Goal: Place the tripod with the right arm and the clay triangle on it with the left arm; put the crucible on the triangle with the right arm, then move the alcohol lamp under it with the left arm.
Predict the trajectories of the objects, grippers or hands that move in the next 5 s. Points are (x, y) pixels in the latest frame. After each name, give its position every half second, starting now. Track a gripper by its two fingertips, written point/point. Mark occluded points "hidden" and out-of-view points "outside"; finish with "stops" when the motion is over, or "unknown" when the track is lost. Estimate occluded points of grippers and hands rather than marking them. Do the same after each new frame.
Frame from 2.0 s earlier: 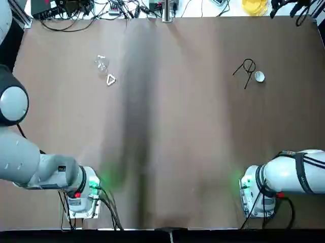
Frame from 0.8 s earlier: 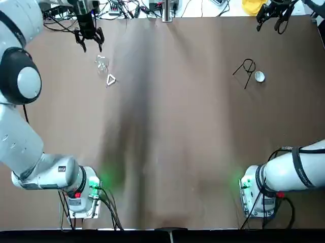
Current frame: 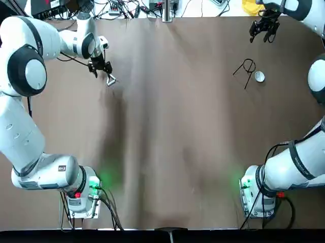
black wire tripod: (246, 71) (246, 71) (246, 71) (246, 71) (246, 71) (246, 69) (243, 66) (229, 63) (205, 64) (180, 64) (167, 66)
white clay triangle: (111, 80) (111, 80) (111, 80) (111, 80) (111, 80) (111, 80) (110, 80) (109, 76) (108, 65) (107, 54) (111, 49)
left gripper: (96, 77)/(110, 77) (99, 79)/(110, 79) (99, 80)/(109, 81) (100, 80)/(109, 81) (102, 80)/(110, 80) (104, 81)/(109, 81) (106, 82)/(108, 81) (106, 77)/(108, 76) (105, 66)/(107, 65) (105, 54)/(107, 53) (109, 49)/(111, 48)
right gripper: (251, 43)/(265, 42) (251, 49)/(263, 49) (253, 55)/(263, 55) (251, 61)/(260, 60) (251, 63)/(257, 63) (252, 65)/(254, 65) (249, 63)/(250, 63) (235, 60)/(236, 61) (209, 61)/(210, 61) (183, 61)/(185, 62) (168, 62)/(172, 64)

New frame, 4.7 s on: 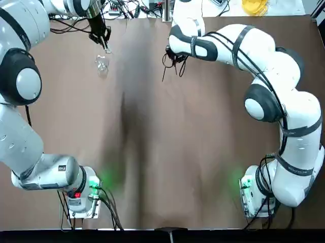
black wire tripod: (169, 65) (165, 67) (162, 69) (159, 71) stops
white clay triangle: (107, 49) (115, 49) (124, 49) (133, 53) (136, 53) (144, 48) (149, 53) (154, 58) (158, 63) (158, 65) (158, 66)
left gripper: (105, 49)/(107, 48) (113, 49)/(115, 48) (121, 49)/(123, 48) (130, 52)/(132, 51) (132, 52)/(135, 51) (141, 49)/(143, 47) (146, 53)/(148, 52) (151, 58)/(153, 57) (155, 63)/(157, 61) (155, 65)/(157, 64) (154, 67)/(159, 62)
right gripper: (171, 62)/(173, 63) (166, 62)/(172, 65) (162, 62)/(170, 67) (161, 54)/(171, 61) (185, 31)/(197, 36) (232, 14)/(247, 17) (241, 12)/(257, 14) (247, 11)/(264, 12) (253, 11)/(270, 11) (256, 14)/(273, 13) (255, 14)/(273, 13)

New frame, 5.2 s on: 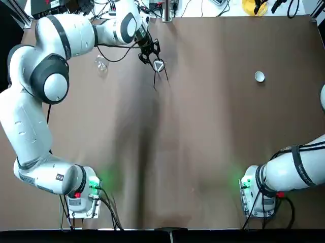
left gripper: (153, 67)/(160, 61) (135, 52)/(147, 42) (109, 41)/(123, 37) (86, 36)/(99, 35) (74, 40)/(84, 41) (78, 43)/(82, 45) (82, 47)/(84, 52) (85, 51)/(86, 59) (88, 54)/(89, 66) (94, 55)/(95, 68) (100, 56)/(101, 69)
right gripper: (255, 14)/(273, 13) (255, 15)/(272, 14) (255, 16)/(272, 15) (253, 22)/(270, 21) (252, 25)/(268, 24) (254, 19)/(271, 18) (256, 31)/(272, 31) (259, 48)/(272, 49) (261, 65)/(273, 67) (261, 70)/(271, 71) (261, 75)/(269, 76)

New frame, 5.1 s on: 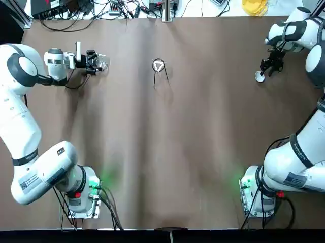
white crucible: (259, 76) (259, 76) (259, 77) (257, 74) (252, 65) (238, 53) (215, 51) (189, 45) (170, 49) (160, 50) (157, 56)
clear glass alcohol lamp: (102, 64) (102, 64) (104, 63) (111, 62) (124, 66) (140, 70) (148, 71) (151, 72) stops
left gripper: (101, 56)/(102, 69) (103, 59)/(104, 71) (106, 58)/(106, 71) (114, 57)/(113, 70) (128, 61)/(126, 74) (144, 66)/(141, 78) (152, 68)/(149, 80) (155, 68)/(152, 81) (157, 68)/(154, 82) (156, 67)/(153, 82) (154, 65)/(151, 80)
right gripper: (261, 75)/(269, 76) (262, 78)/(266, 79) (263, 77)/(265, 78) (261, 72)/(263, 73) (257, 63)/(259, 64) (243, 51)/(245, 52) (220, 50)/(222, 51) (194, 46)/(195, 47) (173, 50)/(175, 51) (163, 51)/(164, 52) (159, 57)/(161, 58)

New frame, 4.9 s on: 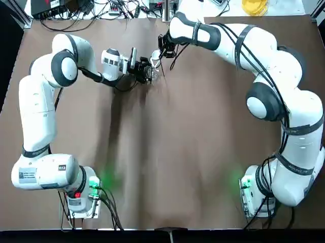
clear glass alcohol lamp: (151, 72) (151, 71) (150, 70) (150, 70) (150, 70) (150, 70) (150, 70) (150, 70) (153, 72) (157, 73) (158, 74)
left gripper: (154, 65)/(151, 80) (153, 65)/(151, 79) (153, 64)/(150, 79) (151, 64)/(149, 78) (149, 62)/(146, 76) (146, 59)/(144, 74) (144, 59)/(143, 72) (146, 61)/(144, 72) (149, 64)/(147, 73) (153, 66)/(151, 76) (146, 58)/(144, 71)
right gripper: (159, 57)/(161, 58) (159, 58)/(160, 59) (158, 59)/(159, 60) (157, 59)/(159, 61) (156, 57)/(160, 63) (155, 54)/(162, 64) (161, 46)/(169, 56) (182, 35)/(191, 42) (214, 22)/(225, 26) (241, 12)/(254, 14) (250, 14)/(264, 15)

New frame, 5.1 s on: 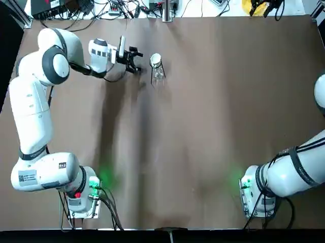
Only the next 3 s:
left gripper: (143, 55)/(141, 69) (129, 42)/(128, 52) (118, 33)/(119, 36) (103, 22)/(107, 25) (81, 18)/(96, 19) (71, 16)/(89, 14) (70, 16)/(87, 14)
right gripper: (251, 16)/(265, 17) (252, 17)/(269, 18) (252, 17)/(269, 17) (254, 16)/(270, 17) (257, 14)/(275, 15) (262, 13)/(280, 14) (267, 12)/(286, 12)

